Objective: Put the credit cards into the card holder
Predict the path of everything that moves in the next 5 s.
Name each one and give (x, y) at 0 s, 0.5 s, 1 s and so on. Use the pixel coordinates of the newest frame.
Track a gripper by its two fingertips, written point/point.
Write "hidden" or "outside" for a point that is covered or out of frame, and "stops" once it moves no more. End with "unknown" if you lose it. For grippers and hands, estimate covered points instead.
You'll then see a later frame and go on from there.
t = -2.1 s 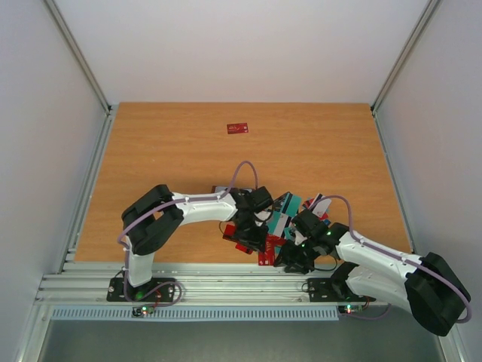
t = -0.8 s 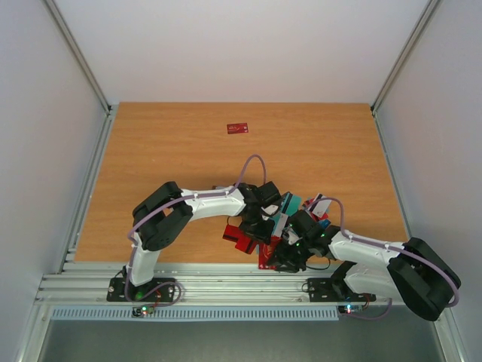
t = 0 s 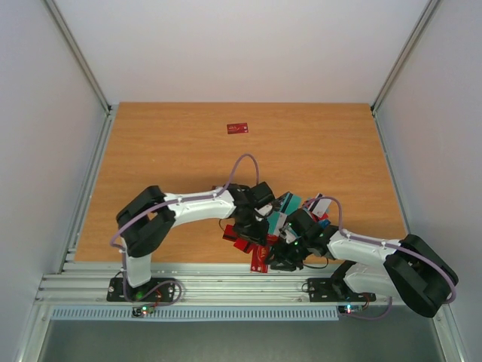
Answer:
red VIP card: (260, 259) (258, 259) (255, 258) (259, 259) (260, 257) (262, 250) (262, 232) (256, 184) (253, 166) (252, 164) (252, 169)
red card with black stripe: (246, 240) hidden hidden hidden (236, 238) stops
red card with gold print: (269, 239) (264, 238) (261, 238) (261, 238) (257, 236) stops
teal card with black stripe: (272, 222) (265, 221) (263, 220) (263, 220) (261, 217) stops
white card with black stripe: (279, 224) (274, 223) (271, 222) stops
robot's left gripper: (257, 242)/(266, 246) (241, 257)/(249, 260) (247, 261)/(254, 262) (252, 264)/(258, 265) (253, 264)/(258, 265) (252, 264)/(258, 265) (235, 220)/(248, 221) (233, 182)/(242, 179) (248, 164)/(248, 164) (249, 161)/(249, 161) (251, 161)/(251, 161)
robot's right gripper: (265, 265)/(271, 266) (260, 266)/(267, 267) (257, 266)/(262, 266) (261, 272)/(269, 271) (258, 271)/(262, 271) (263, 266)/(263, 266) (265, 251)/(265, 251) (257, 197)/(257, 197) (251, 184)/(251, 184) (256, 164)/(259, 163) (257, 165)/(258, 165)

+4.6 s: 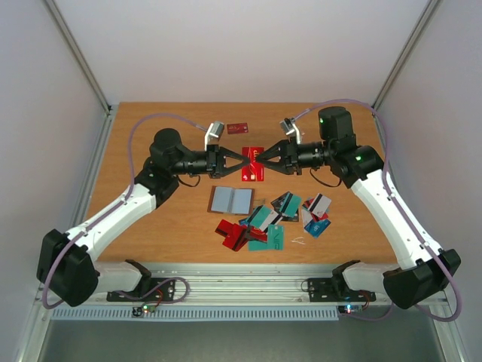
red VIP card: (252, 164) (252, 171) (252, 179) (251, 186) (248, 194) (241, 200) (240, 200) (241, 197) (241, 195) (241, 193) (240, 191)
robot's left gripper: (249, 161)/(249, 161) (251, 161)/(251, 161) (224, 167)/(230, 163) (209, 194)/(215, 193) (209, 195)/(217, 194) (212, 200)/(215, 200) stops
robot's right gripper: (256, 164)/(258, 163) (258, 166)/(258, 166) (256, 177)/(256, 177) (253, 189)/(253, 189) (249, 192)/(249, 192) (241, 202)/(241, 202) (240, 199)/(240, 199) (242, 196)/(242, 196) (239, 194)/(239, 194) (237, 193)/(237, 193) (241, 190)/(241, 190)

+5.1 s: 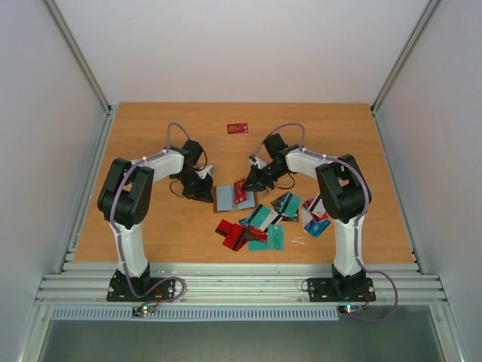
robot's right gripper: (241, 190)/(241, 190) (241, 191)/(241, 191) (239, 191)/(239, 191) (240, 191)/(240, 191) (239, 191)/(239, 191) (238, 193)/(238, 193) (241, 191)/(241, 191) (242, 193)/(242, 193) (238, 195)/(238, 195) (238, 197)/(238, 197) (235, 198)/(235, 198)

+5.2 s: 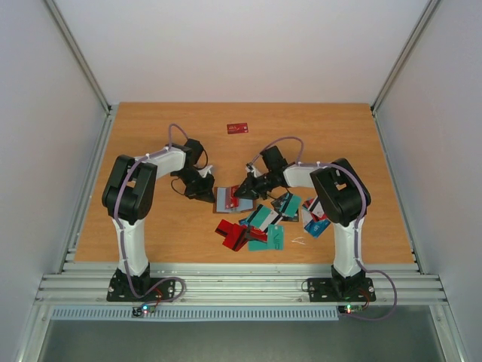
red VIP card: (232, 197) (236, 197) (238, 197) (232, 200) (226, 199) (222, 196) (217, 192) stops
teal VIP card: (276, 237) (276, 237) (276, 237) (276, 237) (276, 237) (276, 237) (276, 237) (276, 237) (274, 238) (263, 246) (256, 247)
brown card holder with clear sleeves: (234, 199) (239, 199) (242, 199) (241, 203) (238, 202) (233, 197) (228, 193) stops
robot's left gripper: (215, 202)/(216, 202) (219, 201)/(220, 201) (221, 201)/(221, 200) (221, 201)/(221, 200) (220, 200)/(221, 200) (205, 196)/(207, 195) (186, 194)/(198, 192) (188, 203)/(201, 202) (204, 220)/(217, 220) (211, 226)/(222, 227) (229, 233)/(237, 234)
robot's right gripper: (234, 197)/(234, 197) (231, 202)/(237, 202) (235, 200)/(245, 199) (226, 207)/(235, 205) (228, 204)/(238, 201) (217, 199)/(226, 197) (224, 196)/(234, 194) (273, 216)/(281, 214) (281, 225)/(287, 224) (272, 239)/(278, 237) (270, 243)/(277, 241)

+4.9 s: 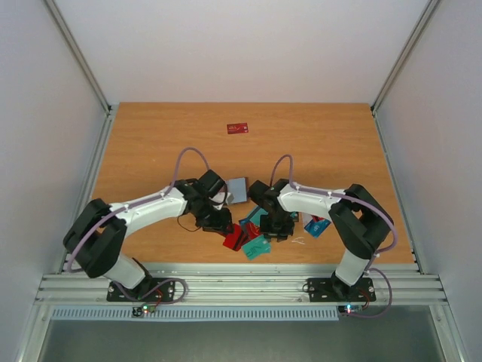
teal VIP card: (256, 247) (257, 247) (259, 253) (261, 254) (262, 256) (263, 256) (264, 257) (266, 253) (269, 242) (274, 208) (257, 168)
robot's left gripper: (226, 232)/(235, 233) (244, 241)/(250, 242) (252, 250)/(257, 251) (254, 253)/(259, 254) (256, 254)/(261, 254) (257, 254)/(261, 255) (259, 257)/(263, 258) (259, 257)/(263, 258) (257, 246)/(263, 247) (226, 193)/(243, 194) (221, 162)/(231, 158)
robot's right gripper: (270, 243)/(276, 241) (272, 243)/(278, 242) (269, 245)/(275, 244) (271, 247)/(279, 245) (270, 262)/(282, 263) (262, 266)/(273, 268) (262, 266)/(270, 268) (268, 266)/(270, 267) (269, 255)/(269, 255) (273, 220)/(273, 220) (259, 175)/(259, 175)

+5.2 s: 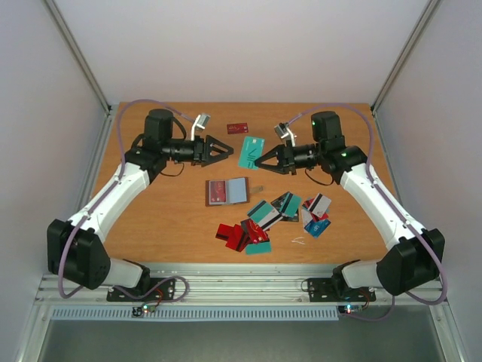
teal VIP card: (251, 152) (249, 152) (246, 155) (236, 156) (213, 184) (211, 187) (217, 188) (219, 190) stops
robot's left gripper: (228, 154)/(232, 151) (232, 149)/(232, 146) (240, 152)/(239, 151) (229, 150)/(229, 150) (209, 181)/(209, 181) (208, 185)/(208, 185) (215, 184)/(215, 184) (218, 188)/(218, 188) stops
robot's right gripper: (256, 165)/(256, 165) (255, 166)/(255, 166) (253, 169)/(253, 169) (250, 168)/(251, 167) (255, 179)/(261, 180) (252, 183)/(259, 184) (241, 176)/(244, 177) (241, 185)/(243, 186) (242, 190)/(244, 191) stops

